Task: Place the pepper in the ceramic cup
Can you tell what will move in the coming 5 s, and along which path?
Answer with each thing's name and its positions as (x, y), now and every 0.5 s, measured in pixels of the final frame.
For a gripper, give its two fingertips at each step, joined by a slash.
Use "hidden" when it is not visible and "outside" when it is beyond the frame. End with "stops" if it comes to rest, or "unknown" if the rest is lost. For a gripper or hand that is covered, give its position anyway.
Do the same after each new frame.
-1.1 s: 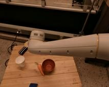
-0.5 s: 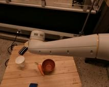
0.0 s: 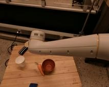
robot's right gripper: (40, 45)/(25, 46) (40, 45)/(25, 46) (40, 46)/(25, 47) (40, 53)/(26, 55) (38, 55)/(26, 61) (33, 59)/(21, 67) (33, 61)/(21, 69) (34, 63)/(23, 73) (36, 63)/(26, 72) (38, 63)/(28, 73) (40, 64)/(30, 73)

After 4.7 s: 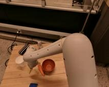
orange pepper: (41, 69) (41, 70) (41, 70) (40, 71) (36, 65) (32, 59) (26, 53) (20, 53) (18, 56) (17, 58) (18, 59)
robot's right gripper: (38, 64)/(29, 74) (41, 64)/(32, 73) (41, 65)/(32, 72) (39, 67)/(35, 71) (34, 66)/(32, 68) (29, 57)/(28, 57) (23, 50)/(22, 50) (15, 50)/(15, 50) (12, 53)/(11, 53) (12, 55)/(11, 56) (17, 53)/(9, 60)

